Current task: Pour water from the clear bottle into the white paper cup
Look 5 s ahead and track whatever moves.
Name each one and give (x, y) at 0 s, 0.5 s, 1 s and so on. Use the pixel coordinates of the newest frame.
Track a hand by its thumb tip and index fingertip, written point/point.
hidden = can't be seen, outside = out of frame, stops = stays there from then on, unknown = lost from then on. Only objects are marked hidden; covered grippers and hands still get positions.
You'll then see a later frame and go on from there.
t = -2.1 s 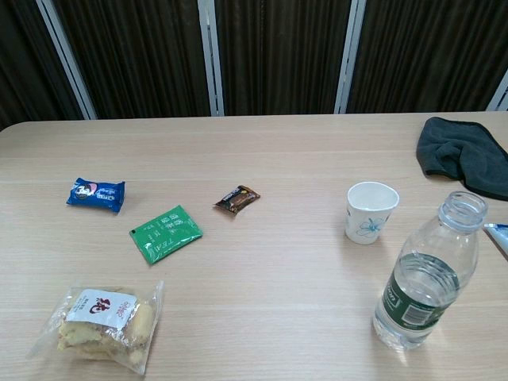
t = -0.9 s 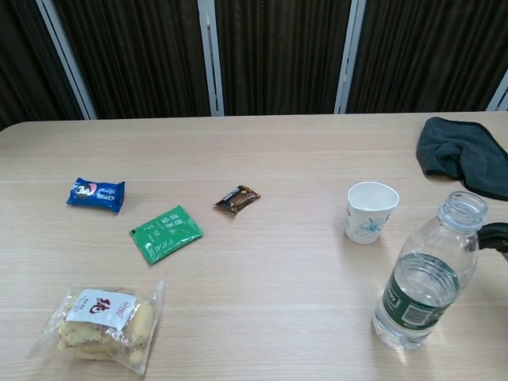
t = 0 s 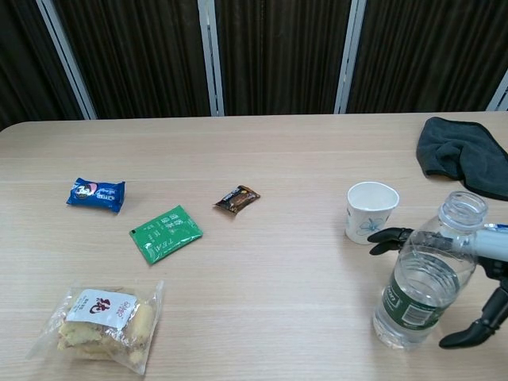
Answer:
clear water bottle with green label: (426, 275) (419, 281) (419, 261) (454, 204) (492, 162) (487, 163) (474, 168) (461, 167) (455, 161) (451, 156) (448, 154)
five-fingered robot hand: (440, 344)/(367, 239) (405, 349)/(344, 248) (397, 325)/(376, 282) (426, 266)/(409, 228) (471, 213)/(461, 179) (478, 208)/(464, 179) (477, 206)/(465, 178) (473, 198)/(462, 170) (474, 188)/(461, 161) (477, 180)/(461, 155) (478, 173)/(461, 150)

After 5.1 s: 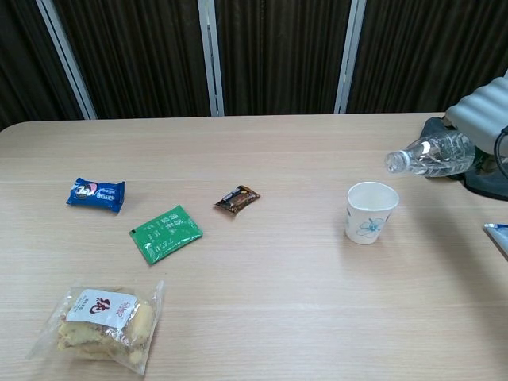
clear water bottle with green label: (448, 154) (448, 155) (450, 154) (454, 153) (466, 138) (484, 139) (493, 208) (470, 264) (443, 275) (446, 277) (449, 279)
five-fingered robot hand: (479, 172)/(460, 149) (479, 172)/(461, 150) (481, 172)/(463, 150) (472, 178)/(458, 151) (456, 178)/(450, 148) (460, 190)/(453, 159) (475, 263)/(453, 228) (456, 327)/(426, 284) (426, 340)/(392, 286) (433, 341)/(379, 267) (461, 343)/(390, 246)

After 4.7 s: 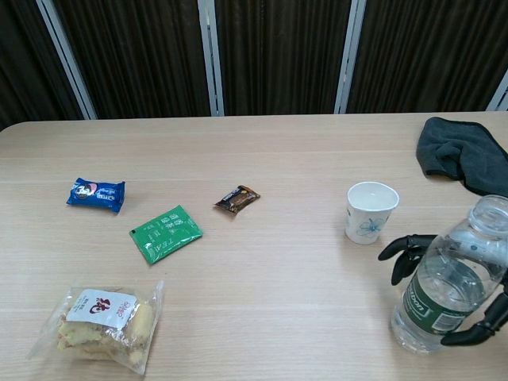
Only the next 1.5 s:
five-fingered robot hand: (441, 342)/(379, 258) (475, 344)/(397, 237) outside outside

